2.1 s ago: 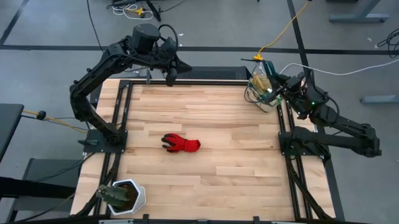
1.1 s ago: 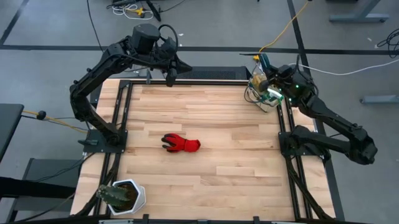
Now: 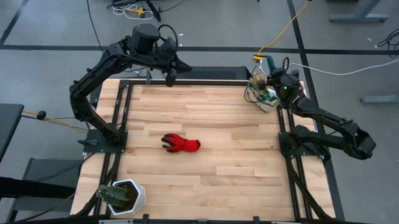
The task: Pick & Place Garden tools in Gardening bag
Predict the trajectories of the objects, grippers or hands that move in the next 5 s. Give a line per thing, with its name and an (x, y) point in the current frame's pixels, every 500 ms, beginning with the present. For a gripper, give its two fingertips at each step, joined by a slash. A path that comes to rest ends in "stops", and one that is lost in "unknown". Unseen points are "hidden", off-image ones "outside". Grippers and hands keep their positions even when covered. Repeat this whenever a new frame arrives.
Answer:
teal-handled garden tool: (269, 71) (263, 73) (259, 76) (256, 80) (254, 83) (252, 87) stops
robot's right gripper: (270, 68)/(272, 67) (263, 69)/(265, 69) (259, 72)/(261, 71) (255, 76)/(257, 75) (254, 77)/(260, 74) (252, 76)/(260, 72) (255, 73)/(263, 68) (257, 64)/(265, 59) (252, 69)/(257, 64) (250, 71)/(251, 69) (243, 78)/(243, 78)

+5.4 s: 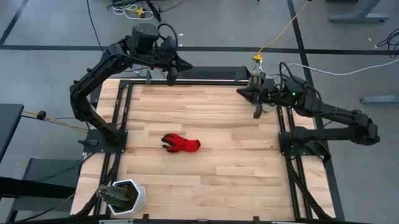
robot's left gripper: (192, 67)/(192, 67) (192, 67)/(192, 67) (188, 84)/(188, 84) (180, 106)/(180, 106) (180, 111)/(180, 111) (186, 112)/(186, 112) (198, 111)/(198, 111) (205, 120)/(205, 120) (202, 120)/(202, 120) (200, 121)/(200, 121) (188, 123)/(188, 123)
robot's right gripper: (237, 90)/(237, 90) (235, 107)/(235, 107) (235, 111)/(235, 111) stops

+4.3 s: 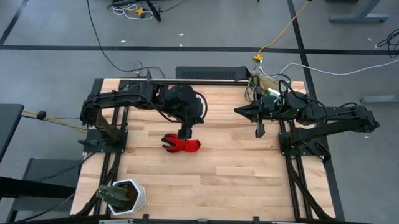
robot's left gripper: (203, 123)/(203, 123) (194, 122)/(194, 122) (182, 127)/(182, 127) (175, 135)/(175, 135) (165, 135)/(165, 135) (160, 136)/(160, 136) (160, 134)/(160, 134) (163, 136)/(163, 136) (166, 139)/(166, 139) (166, 138)/(166, 138) (165, 134)/(165, 141)

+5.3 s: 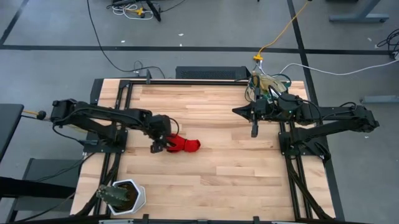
red and black gloves: (181, 144) (181, 144) (181, 144) (181, 144) (181, 144) (181, 144) (181, 144) (181, 144) (182, 144) (181, 139) (179, 127)
robot's left gripper: (165, 134)/(165, 144) (166, 137)/(166, 147) (165, 137)/(165, 145) (165, 136)/(166, 142) (165, 138)/(165, 144) (165, 138)/(165, 144) (165, 140)/(165, 143) (165, 142)/(165, 142) (165, 144)/(165, 144) (169, 137)/(169, 137) (171, 125)/(172, 125)

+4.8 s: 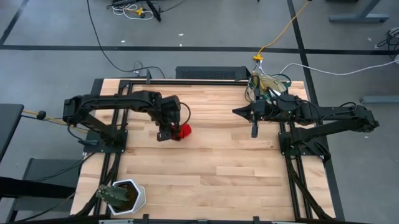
red and black gloves: (179, 132) (179, 120) (181, 106) (184, 95) (188, 93) (192, 88) (195, 84) (199, 82) (204, 83) (208, 82) (210, 80)
robot's left gripper: (171, 131)/(171, 131) (174, 117)/(174, 117) (178, 101)/(178, 101) (181, 92)/(181, 92) (185, 89)/(185, 89) (189, 84)/(189, 85) (193, 79)/(193, 79) (200, 78)/(200, 78) (206, 79)/(206, 79) (207, 77)/(207, 77) (208, 75)/(208, 75)
robot's right gripper: (233, 111)/(233, 111) (233, 110)/(233, 110) (233, 105)/(234, 105) (235, 99)/(236, 95) (235, 97)/(239, 87) (238, 91)/(243, 79) (238, 87)/(243, 75) (231, 90)/(236, 78) (231, 90)/(233, 78) (229, 85)/(232, 72) (221, 81)/(225, 68)

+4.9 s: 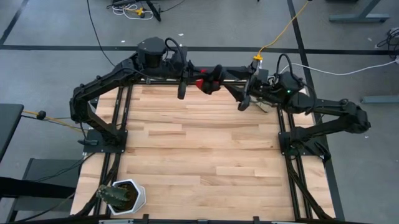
robot's left gripper: (208, 75)/(208, 75) (208, 75)/(208, 75) (208, 75)/(208, 75) (208, 75)/(208, 75) (208, 75)/(208, 75) (208, 75)/(208, 75) (208, 75)/(208, 75) (208, 75)/(208, 75) (208, 73)/(208, 75) (205, 76)/(206, 81) (197, 72)/(197, 78)
robot's right gripper: (224, 83)/(227, 70) (216, 79)/(221, 67) (213, 73)/(219, 62) (214, 70)/(219, 60) (215, 69)/(218, 62) (214, 70)/(217, 65) stops

